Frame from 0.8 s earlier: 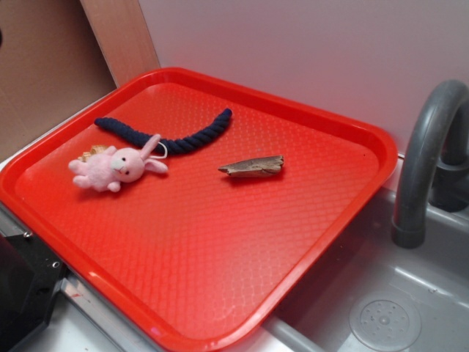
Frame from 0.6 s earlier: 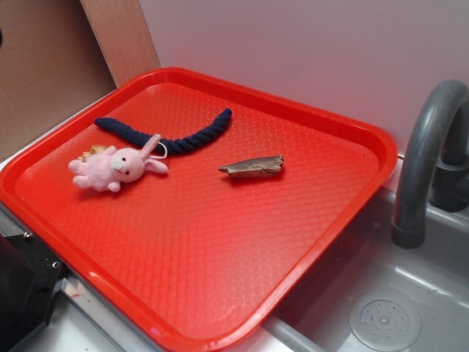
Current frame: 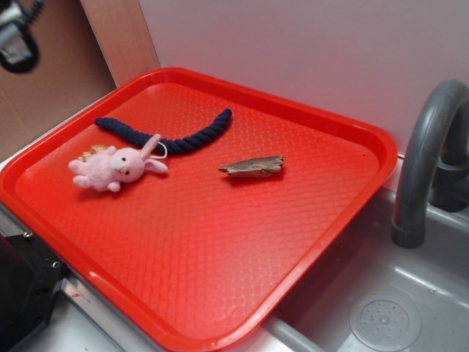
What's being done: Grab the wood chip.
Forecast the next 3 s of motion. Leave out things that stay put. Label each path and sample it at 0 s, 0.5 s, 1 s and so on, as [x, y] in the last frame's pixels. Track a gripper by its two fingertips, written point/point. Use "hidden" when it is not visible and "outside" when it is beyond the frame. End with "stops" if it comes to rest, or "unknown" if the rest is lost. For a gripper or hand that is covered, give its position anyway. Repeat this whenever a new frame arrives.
brown wood chip: [254, 166] [254, 166] [254, 166] [254, 167] [256, 177] [256, 177] [251, 177]
black robot gripper: [23, 69]/[7, 50] [124, 108]/[105, 82] [206, 150]/[187, 118] [254, 194]/[235, 153] [276, 210]/[255, 161] [288, 202]/[267, 159] [281, 194]/[269, 168]

